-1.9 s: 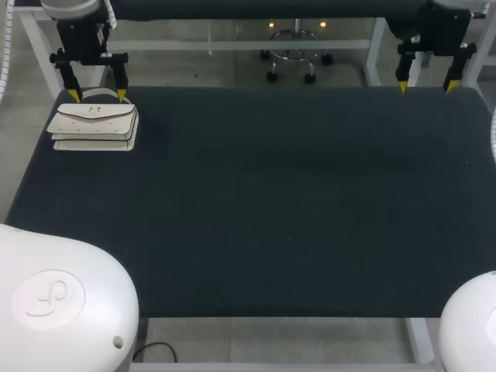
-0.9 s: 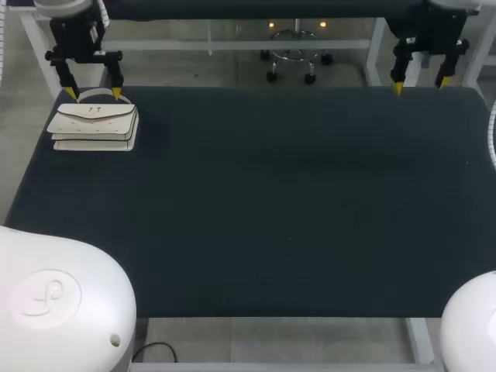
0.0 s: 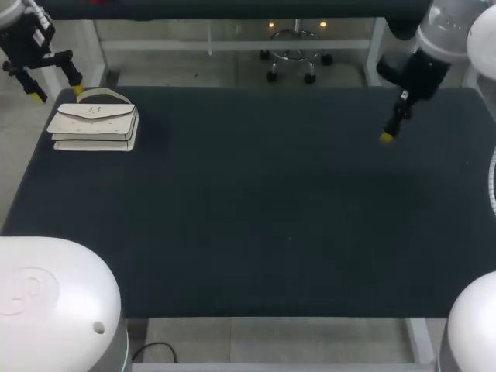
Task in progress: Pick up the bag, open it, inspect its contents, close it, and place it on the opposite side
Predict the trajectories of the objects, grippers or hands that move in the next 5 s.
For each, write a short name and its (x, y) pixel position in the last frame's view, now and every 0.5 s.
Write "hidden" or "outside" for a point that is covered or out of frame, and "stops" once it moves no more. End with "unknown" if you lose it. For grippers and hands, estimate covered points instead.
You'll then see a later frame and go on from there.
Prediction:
white handbag: (94, 124) (94, 124) (94, 124) (94, 124) (94, 124) (94, 124) (94, 124) (94, 124) (94, 124) (101, 126) (112, 133)
robot's left gripper: (60, 93) (53, 97) (51, 99) (44, 103) (43, 104) (34, 108) (36, 116) (43, 117) (52, 118) (60, 120) (70, 125)
robot's right gripper: (395, 122) (391, 130) (379, 145) (369, 157) stops

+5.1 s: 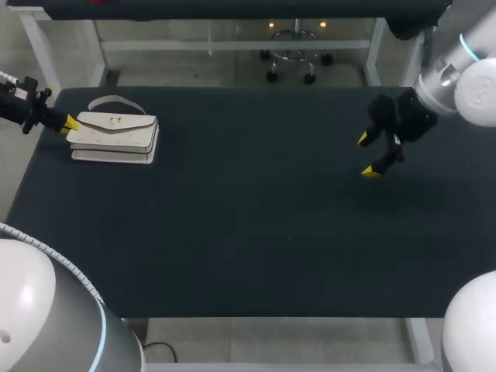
white handbag: (114, 134) (124, 143) (133, 149) (141, 154) (154, 160) (170, 167) (174, 169) (174, 169) (174, 169) (175, 169) (182, 170)
robot's left gripper: (72, 127) (82, 137) (82, 139) (93, 146) (117, 160) (130, 165) (129, 167) (123, 166) (133, 168) (134, 171) (138, 174)

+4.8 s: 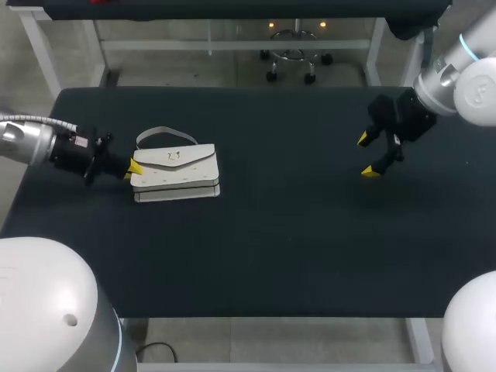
white handbag: (175, 169) (192, 171) (229, 172) (253, 173) (257, 172) (261, 172) stops
robot's left gripper: (135, 172) (154, 169) (192, 170) (214, 172) (225, 170) (210, 163) (175, 149) (158, 134) (155, 131) (157, 127) (165, 123)
robot's right gripper: (366, 155) (366, 155) (366, 155) (366, 155) (366, 155) (366, 155) (360, 140) (343, 139) (322, 147) (314, 152) (300, 157)

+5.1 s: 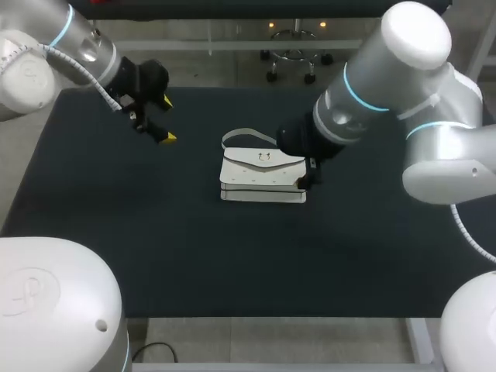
robot's left gripper: (168, 120) (168, 122) (172, 121) (175, 123) (178, 127) (180, 132) (185, 134) (203, 141) (225, 146) (234, 155) (241, 157)
robot's right gripper: (297, 162) (292, 175) (292, 176) stops

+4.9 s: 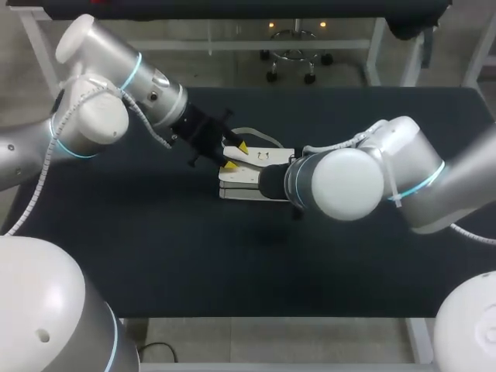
white handbag: (262, 170) (262, 170) (262, 168) (261, 167) (260, 166) (260, 168) (260, 168) (260, 167) (260, 166) (259, 163) (253, 157)
robot's left gripper: (239, 156) (246, 157) (250, 158) (247, 142) (242, 131) (243, 140) (254, 142) (254, 139) (254, 138) (253, 137) (247, 127)

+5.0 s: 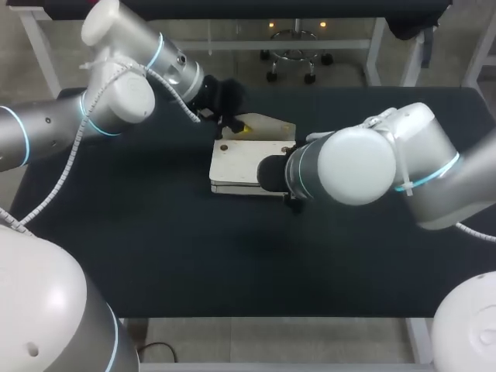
white handbag: (253, 157) (252, 156) (252, 151) (250, 149) (249, 147) (250, 145) (251, 144) (251, 143) stops
robot's left gripper: (247, 127) (246, 126) (247, 116) (243, 110) (240, 111) (241, 105) (244, 104) (241, 105) stops
robot's right gripper: (290, 174) (290, 154) (291, 144) (289, 138) (288, 136) (283, 126) (277, 126) (273, 132) (272, 139) (272, 134) (269, 142)

